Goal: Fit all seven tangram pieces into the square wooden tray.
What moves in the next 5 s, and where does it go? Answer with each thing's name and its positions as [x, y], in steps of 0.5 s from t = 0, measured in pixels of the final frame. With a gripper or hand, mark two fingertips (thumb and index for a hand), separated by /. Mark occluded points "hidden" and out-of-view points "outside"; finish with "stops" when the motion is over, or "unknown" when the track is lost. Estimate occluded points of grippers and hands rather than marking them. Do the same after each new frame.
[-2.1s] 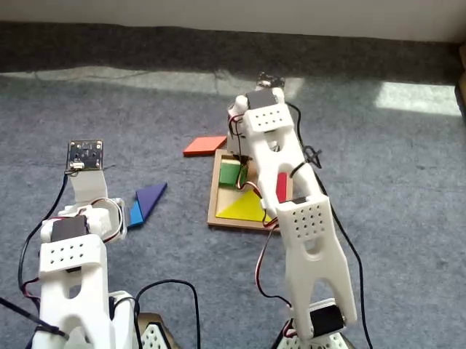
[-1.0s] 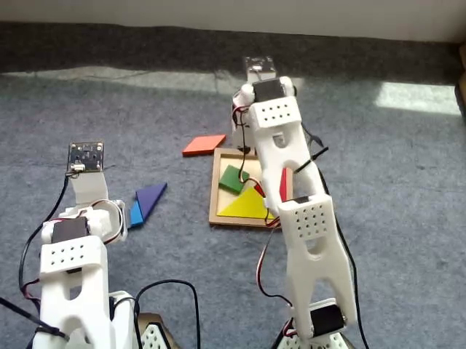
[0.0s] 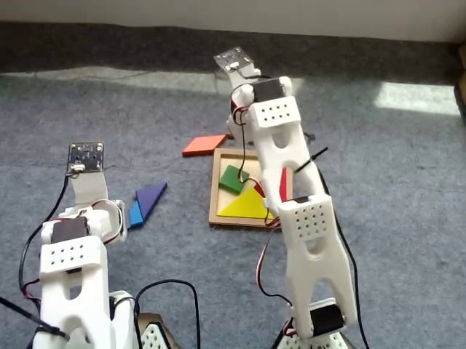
orange parallelogram: [204, 145] [204, 145] [204, 145] [204, 145] [204, 145] [204, 145] [204, 145] [204, 145] [204, 145] [197, 149] [193, 146]
left gripper: [93, 245]/[109, 243] [93, 245]/[109, 243] [93, 245]/[109, 243] [93, 245]/[109, 243] [90, 239]/[106, 237] [83, 224]/[98, 222] [106, 173]/[122, 175] [171, 144]/[188, 148] [189, 141]/[218, 142] [186, 143]/[222, 141] [162, 157]/[192, 163]
right gripper: [256, 150]/[279, 136] [255, 150]/[274, 135] [255, 153]/[273, 138] [256, 157]/[275, 142] [266, 146]/[286, 132] [275, 138]/[296, 127] [315, 177]/[337, 167] [329, 233]/[351, 228] [327, 241]/[348, 237] [326, 247]/[347, 243] [326, 247]/[347, 244]

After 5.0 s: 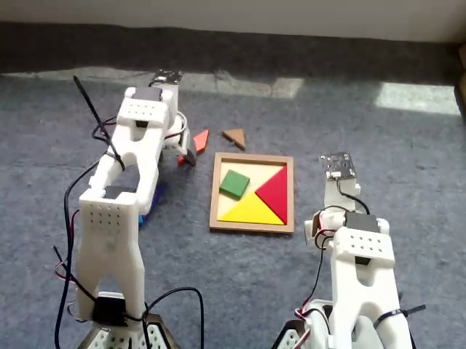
square wooden tray: [253, 192] [253, 192] [253, 192] [243, 195] [213, 212] stops
green square: [234, 184] [234, 184] [234, 184] [226, 188] [195, 208] stops
large yellow triangle: [252, 212] [252, 212] [252, 212] [244, 215] [219, 232] stops
large red triangle: [275, 193] [275, 193] [275, 193] [266, 195] [235, 206] stops
left gripper: [162, 157]/[192, 163] [109, 143]/[130, 143] [83, 159]/[101, 156] [82, 191]/[97, 188] [82, 217]/[96, 213] [86, 228]/[100, 223] [87, 230]/[101, 226] stops
right gripper: [326, 247]/[347, 244] [337, 225]/[358, 225] [326, 189]/[344, 186] [289, 186]/[306, 180] [258, 182]/[273, 176] [270, 153]/[286, 149] [270, 133]/[286, 131] [268, 133]/[284, 134] [262, 133]/[278, 137] [253, 134]/[268, 140] [246, 137]/[263, 142]
human hand: outside outside outside outside outside [269, 348]/[286, 342] [271, 347]/[286, 340] [290, 348]/[307, 345] outside outside outside

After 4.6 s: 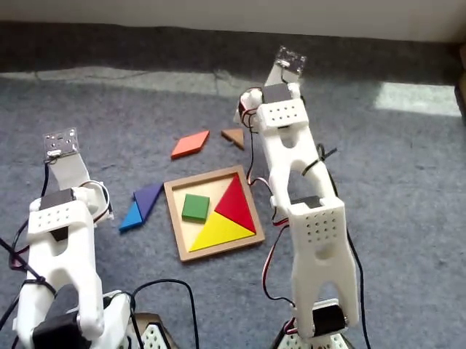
square wooden tray: [213, 212] [213, 212] [213, 212] [214, 216] [216, 226] stops
green square: [195, 208] [195, 208] [195, 208] [197, 210] [201, 216] stops
large yellow triangle: [219, 232] [219, 232] [219, 232] [218, 236] [214, 247] stops
large red triangle: [235, 206] [235, 206] [235, 206] [237, 211] [240, 228] stops
small brown triangle: [236, 137] [236, 137] [232, 147] [244, 167] [266, 187] [269, 189] [269, 189] hidden hidden hidden hidden
right gripper: [251, 134]/[267, 141] [245, 137]/[262, 142] [240, 145]/[257, 145] [244, 161]/[259, 157] [269, 172]/[284, 168] [306, 169]/[322, 166] [301, 198]/[317, 190] [282, 223]/[296, 206] [276, 212]/[288, 194] [275, 204]/[286, 185] [279, 201]/[291, 182]

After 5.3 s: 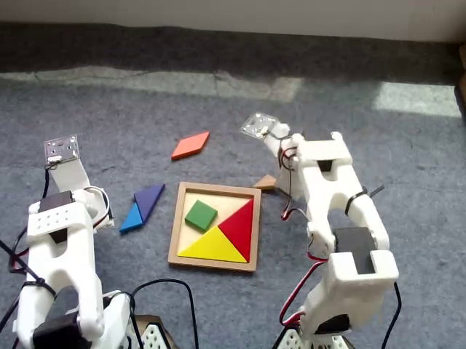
small brown triangle: [267, 184] [267, 186] hidden hidden hidden [326, 175] [327, 184] [327, 185] [327, 179] [327, 173] hidden
right gripper: [287, 197]/[300, 179] [289, 196]/[301, 178] [283, 205]/[288, 182] [280, 204]/[282, 184] [284, 201]/[288, 185] [307, 186]/[315, 171] [319, 188]/[332, 180] [322, 187]/[338, 183] [322, 180]/[338, 177] [322, 174]/[339, 172] [294, 198]/[309, 192]

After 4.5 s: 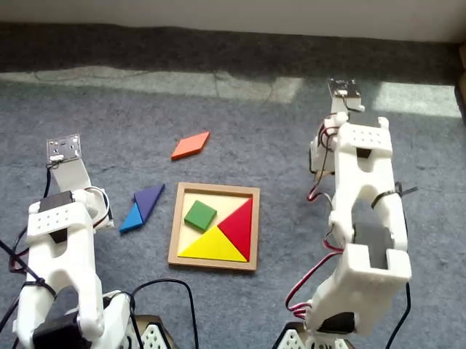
small brown triangle: [327, 173] hidden hidden hidden hidden [244, 219] [244, 219] hidden hidden hidden hidden
right gripper: [322, 174]/[339, 172] [294, 198]/[309, 192] [265, 223]/[279, 212] [254, 229]/[267, 217] [255, 224]/[269, 212] [255, 218]/[271, 206] [262, 228]/[276, 216] [255, 241]/[267, 229] [246, 240]/[258, 227] [242, 230]/[254, 218] [238, 225]/[251, 214]

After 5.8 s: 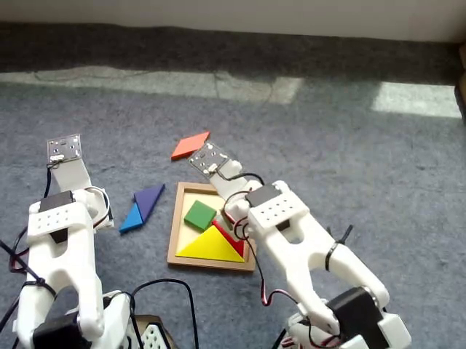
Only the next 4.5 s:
left gripper: [88, 236]/[101, 231] [88, 236]/[101, 231] [88, 236]/[101, 231] [88, 236]/[101, 231] [88, 236]/[101, 231] [88, 236]/[101, 231] [88, 236]/[101, 231] [100, 221]/[120, 223] [120, 196]/[152, 209] [122, 207]/[150, 221]
right gripper: [242, 230]/[254, 219] [241, 224]/[253, 213] [239, 218]/[252, 208] [238, 212]/[251, 202] [232, 212]/[246, 202] [231, 209]/[245, 200] [235, 219]/[249, 210] [257, 234]/[273, 227] [301, 242]/[318, 238] [313, 270]/[330, 267]

